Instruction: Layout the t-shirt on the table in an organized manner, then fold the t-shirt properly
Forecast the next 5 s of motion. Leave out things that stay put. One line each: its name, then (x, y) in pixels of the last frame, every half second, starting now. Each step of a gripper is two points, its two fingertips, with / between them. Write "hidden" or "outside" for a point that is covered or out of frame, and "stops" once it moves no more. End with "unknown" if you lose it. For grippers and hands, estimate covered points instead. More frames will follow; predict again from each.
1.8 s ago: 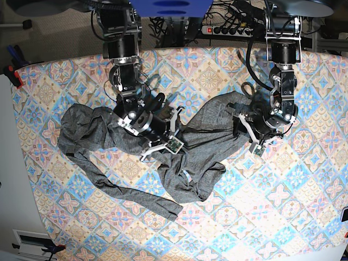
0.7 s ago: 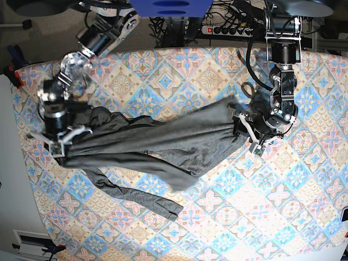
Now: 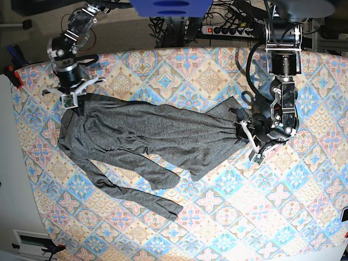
grey long-sleeved t-shirt: (139, 141) (133, 135) (135, 134) (136, 134) (137, 134) (137, 134) (137, 134) (135, 134) (132, 133) (129, 133) (123, 127)
robot's left gripper: (257, 142)/(244, 137) (256, 141)/(244, 136) (256, 141)/(243, 137) (256, 141)/(243, 136) (256, 140)/(243, 136) (256, 140)/(243, 136) (252, 140)/(240, 135) (252, 140)/(239, 135) (252, 140)/(239, 135) (252, 140)/(239, 135) (256, 162)/(242, 155)
robot's right gripper: (77, 108)/(77, 108) (55, 72)/(54, 72) (47, 50)/(47, 50) (41, 87)/(30, 83) (63, 124)/(52, 122) (66, 112)/(54, 110) (81, 108)/(69, 107) (70, 99)/(69, 99) (32, 79)/(31, 78) (21, 101)/(20, 101) (14, 101)/(13, 101)

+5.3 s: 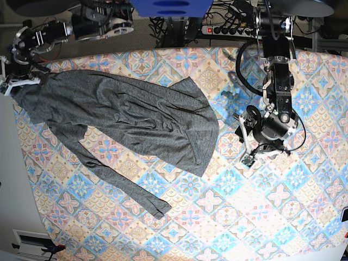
grey long-sleeved t-shirt: (121, 122) (121, 121) (121, 121) (130, 128) (147, 137) (145, 136) (143, 134) (145, 134) (147, 134) (145, 133) (140, 132)
robot's left gripper: (255, 153)/(242, 144) (174, 169)/(167, 154) (163, 148)/(158, 135) (216, 184)/(205, 176) (232, 175)/(220, 170) (227, 171)/(215, 167) (194, 174)/(181, 165) (230, 150)/(215, 142) (240, 139)/(224, 132) (233, 134)/(217, 127) (229, 133)/(214, 127)
robot's right gripper: (17, 86)/(17, 86) (28, 79)/(18, 72) (27, 84)/(17, 76) (5, 114)/outside (53, 144)/(37, 142) (95, 165)/(80, 167) (98, 155)/(84, 156) (104, 154)/(92, 155) (83, 187)/(83, 187) (53, 222)/(52, 222) (2, 203)/(1, 203)

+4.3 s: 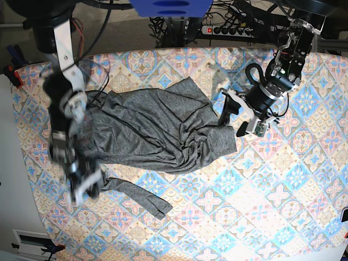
grey long-sleeved t-shirt: (147, 134) (142, 133) (138, 132) (133, 130) (132, 130) stops
robot's left gripper: (236, 138)/(220, 131) (229, 133)/(214, 127) (230, 134)/(214, 128) (208, 134)/(193, 126) (196, 137)/(182, 128) (196, 135)/(182, 126) (199, 127)/(185, 119) stops
robot's right gripper: (93, 188)/(93, 188) (46, 210)/(46, 210) outside outside outside (13, 148)/outside (55, 148)/(36, 144) (63, 130)/(45, 126) (80, 119)/(62, 119) (83, 114)/(83, 114) (36, 142)/(36, 142)

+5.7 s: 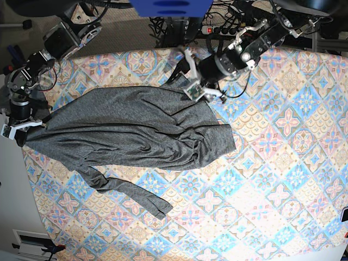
grey long-sleeved t-shirt: (128, 134) (128, 134) (128, 134) (128, 134) (128, 133) (122, 137) (113, 142) (120, 146) (115, 145) (111, 144) (111, 144)
robot's left gripper: (179, 100)/(167, 86) (186, 103)/(176, 89) (174, 98)/(165, 84) (176, 97)/(167, 84) (168, 94)/(167, 93) (187, 128)/(186, 128) (208, 177)/(207, 177) (209, 191)/(208, 191) (212, 168)/(212, 167) stops
robot's right gripper: (24, 139)/(23, 139) (33, 134)/(32, 134) (32, 134)/(31, 134) (32, 134)/(32, 133) (29, 132)/(29, 132) (22, 142)/(22, 142) (24, 177)/(24, 177) (31, 199)/(31, 199) (84, 144)/(70, 144) (98, 128)/(85, 129) (88, 127)/(88, 127)

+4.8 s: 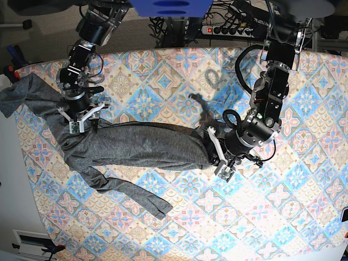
grey long-sleeved t-shirt: (111, 144) (112, 146) (124, 165) (115, 169) (106, 170) (107, 162) (108, 161) (108, 161) (111, 169) (133, 206) (145, 216)
robot's left gripper: (212, 166)/(211, 166) (212, 166)/(211, 166) (223, 196)/(222, 196) (233, 251)/(233, 251) (176, 203)/(166, 195) (161, 174)/(154, 164) (165, 181)/(158, 172) (154, 167)/(154, 166) (144, 213)/(144, 213) outside outside
robot's right gripper: (93, 126)/(83, 126) (72, 150)/(71, 150) (40, 200)/(40, 200) (51, 232)/(50, 231) (49, 216)/(49, 216) (50, 191)/(49, 191) (47, 184)/(47, 184) (46, 185)/(46, 185) (46, 185)/(46, 185) (49, 219)/(48, 218) (44, 247)/(44, 247)

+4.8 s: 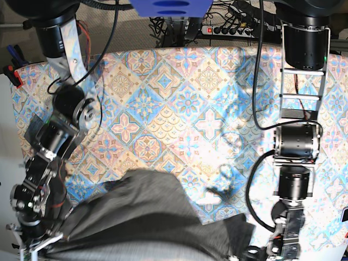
grey long-sleeved t-shirt: (144, 226) (147, 205) (149, 185) (147, 178) (145, 171) (143, 165) (142, 164) stops
robot's left gripper: outside outside (230, 207)/(229, 207) (233, 146)/(233, 146) (256, 152)/(256, 152) (260, 158)/(249, 153) (230, 192)/(217, 184) (208, 178)/(197, 171) (205, 169)/(204, 168) (203, 177)/(202, 176) (222, 170)/(222, 169)
robot's right gripper: (43, 244)/(42, 243) (34, 239)/(33, 239) (61, 173)/(61, 173) (86, 118)/(85, 117) (73, 119)/(72, 118) (71, 120)/(71, 120) (75, 123)/(74, 123) (75, 119)/(74, 119) stops

